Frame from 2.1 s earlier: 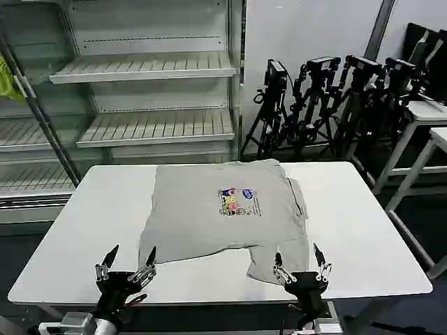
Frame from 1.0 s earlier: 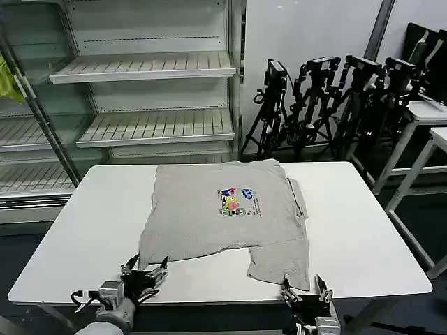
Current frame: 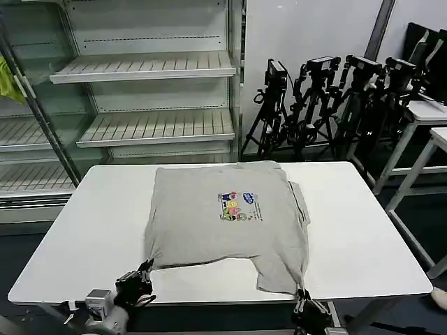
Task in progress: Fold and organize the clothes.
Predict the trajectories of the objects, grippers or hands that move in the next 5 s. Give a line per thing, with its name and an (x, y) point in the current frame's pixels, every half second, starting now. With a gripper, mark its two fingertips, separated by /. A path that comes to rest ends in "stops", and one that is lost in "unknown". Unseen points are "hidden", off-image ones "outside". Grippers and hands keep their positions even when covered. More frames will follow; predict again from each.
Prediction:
grey printed shirt: (231, 219) (227, 225) (228, 217) (226, 210) (226, 209) (226, 208) (226, 208) (226, 209) (227, 212) (231, 225) (233, 234)
robot's left gripper: (149, 261)/(151, 261) (136, 261)/(138, 261) (140, 248)/(141, 248) (152, 227)/(153, 227) (156, 217)/(157, 217) (148, 217)/(171, 218) (140, 225)/(164, 224) (154, 232)/(155, 232) (155, 238)/(157, 238) (150, 259)/(151, 259) (118, 273)/(147, 269)
robot's right gripper: (299, 281)/(299, 281) (310, 270)/(310, 270) (316, 236)/(316, 236) (300, 209)/(300, 209) (291, 208)/(291, 208) (272, 210)/(295, 210) (281, 218)/(305, 219) (296, 231)/(296, 231) (297, 238)/(297, 238) (312, 258)/(312, 258) (320, 246)/(350, 247)

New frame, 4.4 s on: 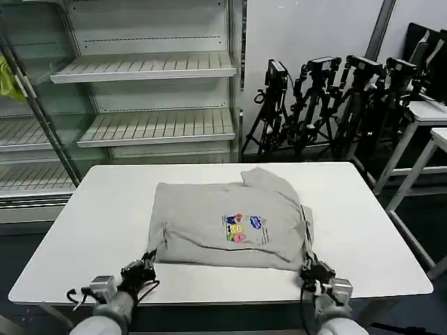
grey printed shirt: (230, 223) (233, 232) (235, 241) (236, 244) (236, 244) (237, 245) (237, 245) (237, 245) (237, 248) (237, 250) (238, 254)
robot's left gripper: (153, 253)/(154, 253) (123, 276)/(151, 273) (121, 249)/(149, 246) (152, 216)/(175, 215) (156, 200)/(177, 199) (165, 200)/(166, 200) (165, 207)/(166, 207) (164, 205)/(166, 205) (161, 194)/(163, 194) (156, 200)/(158, 200) (157, 232)/(159, 232)
robot's right gripper: (308, 253)/(308, 253) (316, 253)/(344, 253) (323, 220)/(352, 222) (291, 188)/(315, 188) (272, 173)/(293, 172) (277, 183)/(277, 183) (274, 190)/(274, 190) (272, 190)/(272, 190) (280, 169)/(280, 169) (299, 173)/(299, 173) (308, 206)/(308, 206)

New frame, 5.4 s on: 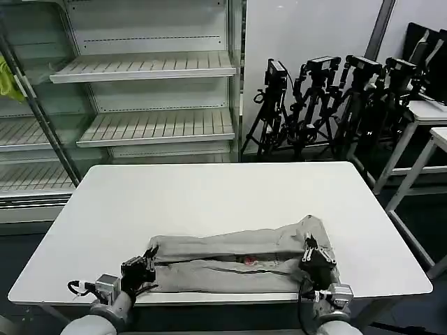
grey printed shirt: (241, 261) (241, 261) (241, 261) (241, 261) (233, 261) (195, 258) (168, 256) (185, 256) (203, 257) stops
robot's left gripper: (144, 247)/(170, 252) (141, 250)/(167, 252) (147, 264)/(171, 259) (167, 262)/(168, 262) (165, 261)/(167, 260) (106, 249)/(107, 248) (105, 234)/(105, 233) (177, 228)/(177, 227) (210, 238)/(220, 224) (194, 231)/(206, 217) (151, 249)/(168, 240)
robot's right gripper: (292, 232)/(319, 233) (301, 232)/(329, 235) (305, 234)/(333, 238) (311, 237)/(340, 242) (310, 237)/(340, 242) (308, 234)/(337, 239) (310, 232)/(339, 238) (307, 238)/(336, 244) (307, 240)/(335, 245) (309, 237)/(338, 243) (307, 234)/(335, 239)

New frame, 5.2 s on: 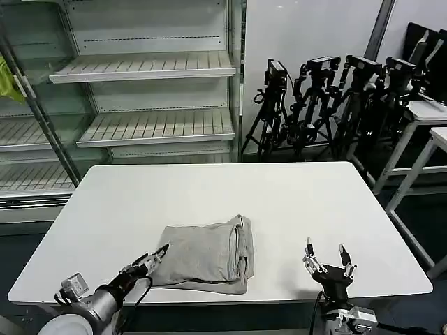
grey printed shirt: (205, 257) (205, 257) (210, 254) (212, 255) (214, 255) (205, 254) (105, 231) (117, 231) (137, 233) (157, 234) (176, 232)
robot's left gripper: (150, 255)/(168, 247) (167, 261)/(183, 254) (172, 247)/(188, 241) (186, 242)/(187, 242) (185, 238)/(186, 238) (174, 234)/(174, 233) (79, 204)/(80, 204) (58, 191)/(60, 191) (153, 223)/(155, 224) (202, 228)/(203, 228) (222, 218)/(244, 220)
robot's right gripper: (310, 234)/(337, 240) (321, 238)/(350, 244) (328, 242)/(358, 249) (330, 242)/(360, 249) (334, 242)/(365, 250) (333, 239)/(365, 247) (324, 231)/(354, 237) (319, 227)/(349, 233) (321, 230)/(351, 237) (319, 233)/(349, 239) (317, 234)/(347, 239)

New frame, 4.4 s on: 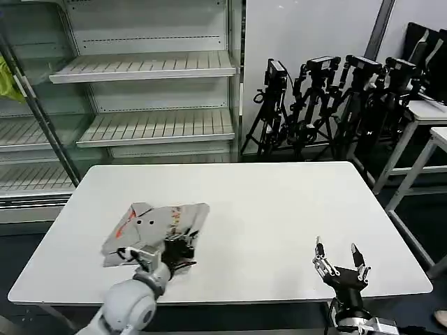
grey printed shirt: (155, 234) (173, 232) (191, 230) stops
robot's left gripper: (197, 228)/(199, 228) (219, 220)/(241, 221) (232, 212)/(252, 210) (158, 216)/(183, 215) (126, 225)/(156, 227) (120, 227)/(151, 230) (123, 228)/(153, 231) (127, 232)/(157, 235) (131, 233)/(160, 236) stops
robot's right gripper: (319, 233)/(349, 239) (317, 234)/(347, 240) (311, 233)/(341, 237) (308, 233)/(340, 235) (305, 237)/(337, 237) (296, 239)/(327, 238) (289, 234)/(320, 232) (246, 220)/(270, 222) (220, 215)/(240, 220) (221, 219)/(221, 219) (225, 223)/(225, 223)

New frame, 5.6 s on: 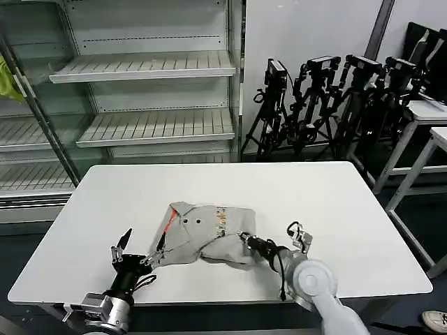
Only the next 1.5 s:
grey printed shirt: (207, 235) (210, 236) (213, 236) (216, 237)
robot's right gripper: (238, 229)/(238, 229) (244, 230)/(262, 236) (280, 218)/(305, 218) (298, 219)/(330, 216)

